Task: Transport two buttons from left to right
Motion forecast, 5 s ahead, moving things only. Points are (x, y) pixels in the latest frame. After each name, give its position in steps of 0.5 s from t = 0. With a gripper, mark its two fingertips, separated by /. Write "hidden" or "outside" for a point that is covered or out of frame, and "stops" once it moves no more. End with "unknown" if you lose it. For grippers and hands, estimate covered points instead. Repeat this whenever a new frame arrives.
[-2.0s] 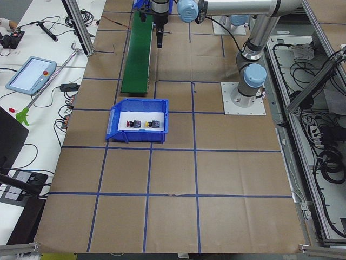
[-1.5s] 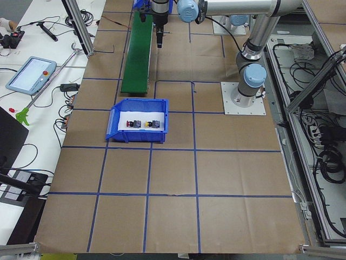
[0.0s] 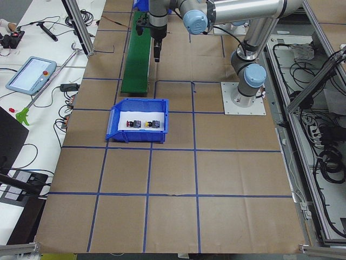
yellow push button: (152, 124) (152, 124) (152, 124) (152, 124) (152, 124) (152, 124) (152, 124) (152, 123) (152, 122) (147, 111) (142, 99)
robot's left gripper: (157, 63)/(159, 51) (158, 89)/(160, 75) (154, 104)/(156, 90) (149, 115)/(150, 101) (147, 124)/(148, 110) (149, 128)/(150, 114) (151, 129)/(152, 116) (152, 129)/(152, 118) (152, 125)/(152, 119) (148, 118)/(148, 112) (140, 102)/(141, 95)

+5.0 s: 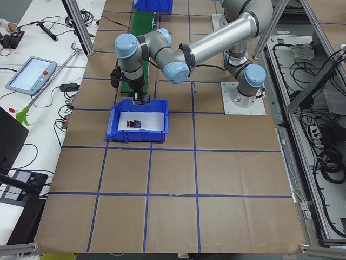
yellow push button: (142, 100) (138, 83) (133, 67) (133, 70) (134, 75) (134, 77) (135, 74) (135, 72) (135, 70) hidden hidden
robot's left gripper: (141, 103)/(142, 97) (131, 78)/(133, 72) (132, 68)/(133, 63) (132, 74)/(134, 69) (134, 79)/(135, 75) (133, 80)/(134, 74) (130, 73)/(132, 63) (137, 58)/(140, 47) (143, 55)/(145, 44) (140, 75)/(142, 62) (142, 100)/(143, 85)

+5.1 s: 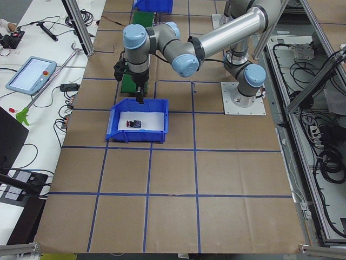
yellow push button: hidden hidden (136, 58) (137, 57) (137, 54) (137, 52) (138, 50) (138, 48) (138, 45) (139, 43) (139, 42)
red push button: (134, 124) (134, 124) (134, 124) (134, 124) (134, 124) (135, 123) (135, 120) (134, 104) (133, 88) (133, 71) (134, 61)
robot's left gripper: (142, 103)/(143, 88) (135, 116)/(137, 102) (132, 125)/(134, 111) (132, 125)/(134, 112) (132, 128)/(134, 115) (133, 126)/(134, 119) (134, 123)/(134, 117) (134, 110)/(134, 104) (134, 95)/(134, 88) (132, 73)/(132, 67) (133, 61)/(133, 56)
robot's right gripper: outside outside outside outside outside outside outside outside (154, 1)/outside (149, 6)/outside (149, 9)/(150, 1)

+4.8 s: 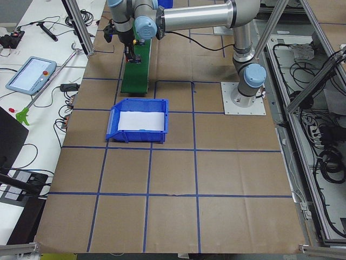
red push button: (134, 60) (134, 64) (134, 69) (134, 72) (135, 73) (135, 74) (135, 73) (135, 72) (136, 70) (136, 68) (136, 66)
robot's left gripper: (133, 63)/(133, 58) (133, 64)/(133, 59) (133, 72)/(133, 67) (134, 75)/(135, 71) (134, 76)/(135, 72) (134, 76)/(135, 72) (134, 76)/(135, 72) (132, 77)/(134, 67) (132, 72)/(133, 61) (140, 59)/(141, 49) (155, 48)/(155, 37)
robot's right gripper: (149, 8)/(150, 1) (149, 9)/(150, 2) (147, 13)/(148, 5) (144, 14)/(145, 7) (142, 18)/(143, 11) (142, 22)/(143, 15) (141, 25)/(143, 18) (142, 28)/(144, 21) (143, 30)/(144, 24) (143, 29)/(144, 26) (142, 19)/(143, 15)

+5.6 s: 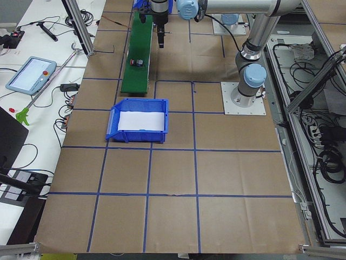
red push button: (136, 63) (137, 60) (137, 58) (138, 56) (138, 54) (139, 51) (139, 49) (139, 46) (139, 44) (140, 42) (140, 40)
robot's right gripper: outside outside outside outside (163, 0)/outside (165, 2)/outside (164, 0)/outside outside outside outside (149, 5)/(151, 1)

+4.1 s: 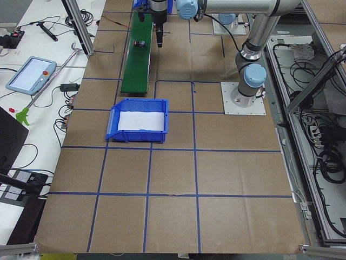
red push button: (139, 44) (140, 42) (140, 39) (140, 37) (140, 35) (141, 33) (141, 31) (140, 27) (140, 20) (140, 15) hidden
robot's right gripper: outside outside (149, 7)/(150, 2) (146, 18)/(147, 12) (144, 25)/(146, 20) (143, 28)/(145, 22) (142, 31)/(144, 25) (144, 34)/(146, 29) (145, 31)/(146, 28) (142, 12)/(142, 8) outside

